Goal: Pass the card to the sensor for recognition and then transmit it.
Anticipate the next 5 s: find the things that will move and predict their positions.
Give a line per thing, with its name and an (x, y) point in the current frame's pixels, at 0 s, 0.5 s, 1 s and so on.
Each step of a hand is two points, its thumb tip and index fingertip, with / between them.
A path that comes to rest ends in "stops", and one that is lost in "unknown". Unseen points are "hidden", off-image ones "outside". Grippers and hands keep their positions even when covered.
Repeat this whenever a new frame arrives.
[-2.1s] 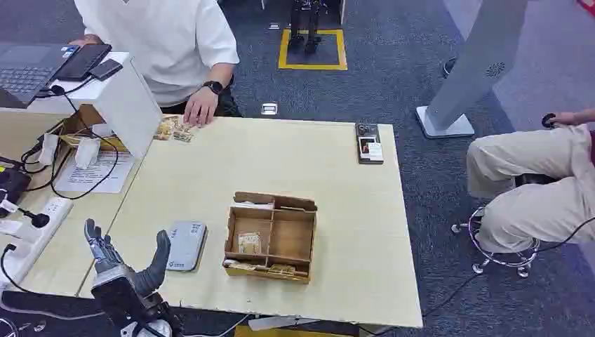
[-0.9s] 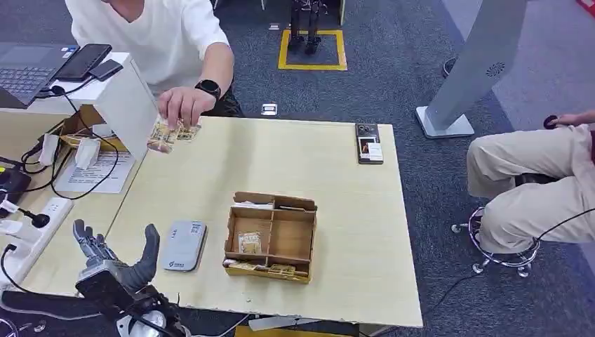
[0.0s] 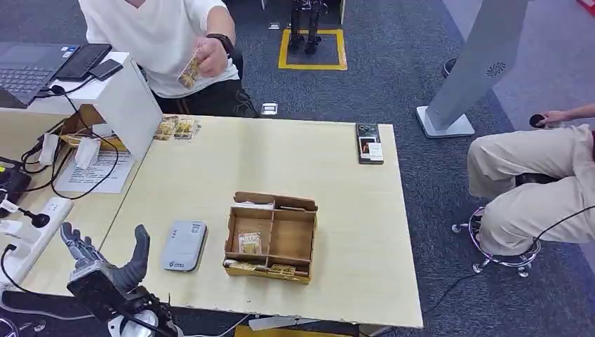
yellow picture card: (191, 71) (179, 110) (147, 153) (148, 166) (150, 179) (131, 179) (122, 170) (114, 165) (99, 169) (92, 171) (82, 169)
gray robot hand: (140, 226)/(66, 224) (151, 227)/(79, 222) (183, 226)/(120, 212) (165, 213)/(108, 194) (147, 200)/(96, 176) (111, 186)/(92, 169) (84, 182)/(81, 173) (96, 182)/(49, 162) (104, 184)/(17, 154) (98, 182)/(12, 154) (85, 180)/(25, 160)
right hand of person in white shirt (with watch): (197, 48)/(197, 61) (181, 91)/(186, 100) (145, 128)/(152, 140) (147, 141)/(154, 153) (149, 154)/(157, 166) (131, 154)/(138, 165) (119, 145)/(125, 155) (111, 140)/(117, 150) (98, 144)/(102, 155) (95, 148)/(97, 158) (89, 147)/(87, 157)
near hand of person on stool: outside outside outside outside outside (551, 115)/(542, 122) (554, 116)/(542, 123) (559, 113)/(543, 121) (565, 111)/(549, 118) stops
far hand of person on stool: (540, 115)/(538, 124) (543, 117)/(541, 125) (549, 117)/(552, 123) outside outside outside outside outside outside outside outside

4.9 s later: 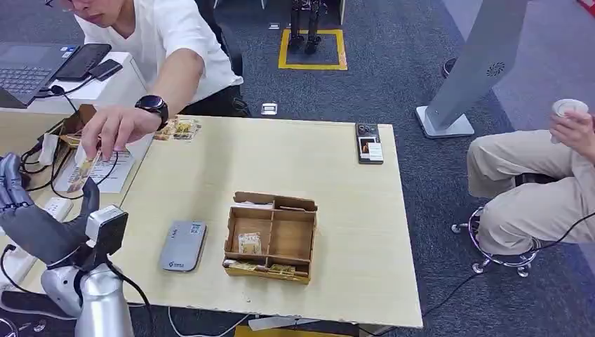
yellow picture card: (84, 170) (76, 166) (75, 171) (78, 180) (80, 193) hidden hidden hidden hidden hidden hidden
white handheld controller: (569, 118) (570, 120) (569, 131) (570, 147) (564, 159) (556, 166) (551, 171) (549, 174) (546, 176) stops
gray robot hand: (90, 181)/(11, 155) (70, 177)/(65, 172) (73, 176)/(68, 170) (83, 181)/(79, 175) (102, 194)/(100, 188) (128, 207)/(127, 201) (153, 221)/(152, 214) (171, 232)/(170, 225) (179, 238)/(177, 231) (181, 241)/(179, 235) (181, 242)/(180, 236)
right hand of person in white shirt (with watch): (91, 147)/(90, 156) (86, 146)/(78, 154) (126, 141)/(117, 138) (208, 142)/(211, 147) stops
left hand of person in white shirt: outside outside outside outside (44, 40)/(31, 43) (34, 41)/(18, 49) (42, 42)/(27, 50) (41, 42)/(26, 49) (40, 42)/(25, 46) stops
near hand of person on stool: (567, 113)/(552, 117) (568, 115)/(554, 120) (567, 128)/(553, 134) (567, 148)/(553, 153) (561, 156)/(551, 162) (551, 161)/(546, 168) (544, 166)/(540, 172) (541, 168)/(537, 175) (540, 171)/(535, 179) stops

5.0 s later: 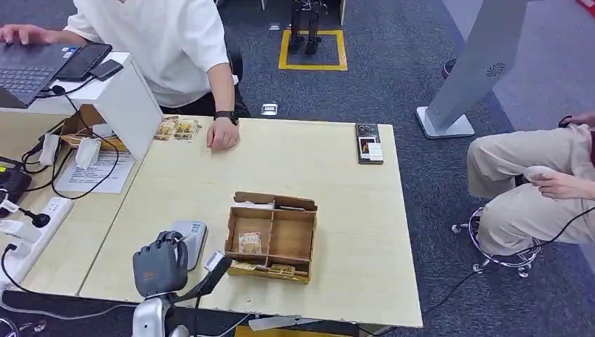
yellow picture card: hidden (189, 244) (193, 244) (189, 242) (166, 236) (132, 232) (113, 228) (122, 214) (142, 175) (162, 136) (166, 129)
white handheld controller: (543, 179) (543, 179) (542, 179) (549, 177) (559, 168) (568, 151) (580, 131) (586, 123) hidden hidden hidden
gray robot hand: (181, 242)/(180, 236) (189, 244)/(187, 237) (194, 245)/(192, 238) (189, 243)/(187, 237) (165, 239)/(162, 233) (132, 234)/(128, 228) (113, 229)/(108, 224) (123, 221)/(113, 213) (145, 216)/(104, 196) (166, 210)/(95, 179) (206, 227)/(138, 182)
right hand of person in white shirt (with watch): (208, 143)/(213, 148) (208, 143)/(213, 148) (209, 144)/(214, 149) (204, 149)/(208, 155) (181, 166)/(184, 176) (145, 186)/(145, 202) (121, 192)/(118, 211) (135, 185)/(134, 203) (146, 154)/(146, 168) (158, 123)/(159, 133) (159, 119)/(161, 130)
left hand of person in white shirt: (40, 41)/(25, 43) (41, 41)/(26, 43) (45, 42)/(30, 44) (41, 42)/(27, 46) (41, 39)/(27, 42) (43, 32)/(32, 28) (39, 26)/(27, 25) (40, 28)/(29, 30) (40, 31)/(28, 30) (40, 34)/(27, 30) (38, 37)/(25, 38)
near hand of person on stool: (539, 174)/(532, 181) (538, 174)/(531, 182) (538, 175)/(531, 182) (548, 175)/(542, 183) (556, 167)/(548, 174) (563, 150)/(554, 155) (576, 129)/(566, 134) (583, 121)/(573, 127) outside outside outside

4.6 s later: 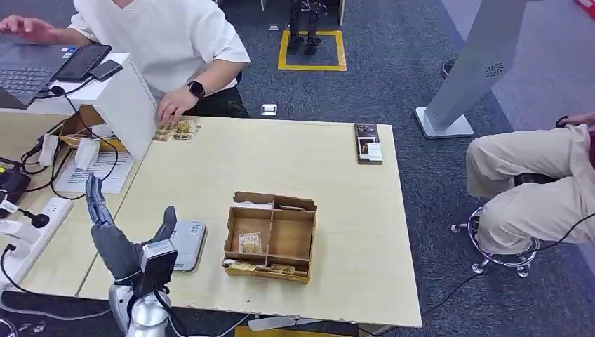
gray robot hand: (170, 209)/(93, 176) (214, 231)/(149, 184) (259, 254)/(205, 191) (278, 269)/(241, 206) (288, 277)/(276, 227) (292, 280)/(292, 234) (293, 281)/(301, 238) (291, 279)/(304, 239) (290, 277)/(305, 238) (287, 276)/(305, 238) (284, 276)/(304, 238)
right hand of person in white shirt (with watch): (160, 117)/(162, 126) (158, 119)/(161, 131) (157, 121)/(159, 136) (156, 125)/(160, 138) (157, 128)/(163, 138) (156, 128)/(163, 137) (156, 128)/(163, 136) (158, 127)/(165, 135) stops
left hand of person in white shirt: (40, 34)/(27, 30) (38, 38)/(24, 40) (36, 41)/(22, 49) (37, 40)/(23, 45) (43, 41)/(29, 49) (41, 40)/(27, 45) (41, 40)/(27, 45) (40, 40)/(26, 45) (39, 40)/(25, 44) (42, 40)/(27, 45) (46, 41)/(32, 47)

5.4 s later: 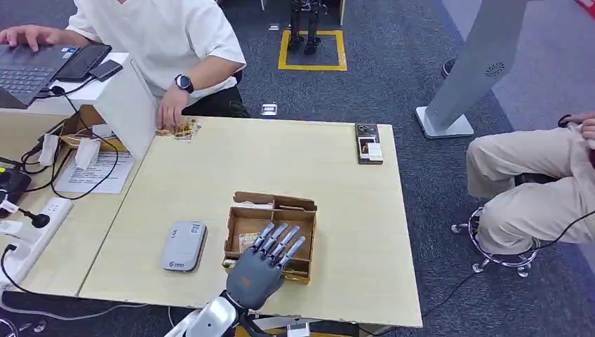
yellow picture card: (282, 271) hidden hidden hidden (259, 254) (237, 248) (201, 236) (181, 196) (179, 186) (185, 181) (169, 124)
divided cardboard box: (271, 238) (268, 243) (265, 247) (263, 251) (262, 254) stops
white handheld controller: hidden hidden hidden hidden (590, 116) (582, 112) (566, 101) (546, 105) (547, 106) (567, 102) hidden
gray robot hand: (282, 276)/(303, 238) (282, 276)/(296, 251) (282, 275)/(290, 265) (272, 263)/(278, 257) (259, 249)/(265, 244) (228, 236)/(236, 230) (183, 222)/(193, 215) (169, 188)/(169, 178) (167, 181)/(165, 170) (167, 176)/(130, 155) (165, 180)/(95, 163)
right hand of person in white shirt (with watch): (159, 125)/(167, 130) (159, 126)/(166, 133) (159, 126)/(166, 135) (158, 126)/(164, 134) (157, 124)/(163, 132) (165, 131)/(171, 139) (186, 156)/(193, 164) (185, 174)/(184, 182) (186, 178)/(184, 186) (194, 179)/(196, 183) (165, 112)/(160, 121)
left hand of person in white shirt: (49, 41)/(35, 49) (49, 41)/(35, 50) (49, 41)/(34, 50) (49, 41)/(35, 50) (49, 41)/(35, 50) (66, 43)/(53, 50) (106, 47)/(96, 49) outside outside outside outside
near hand of person on stool: (589, 119)/(582, 128) (589, 119)/(582, 128) (589, 119)/(582, 128) (588, 118)/(580, 128) (586, 118)/(577, 128) (581, 110)/(567, 120) (577, 92)/(550, 102) (558, 92)/(531, 103) (560, 93)/(531, 103) (584, 89)/(551, 99) outside

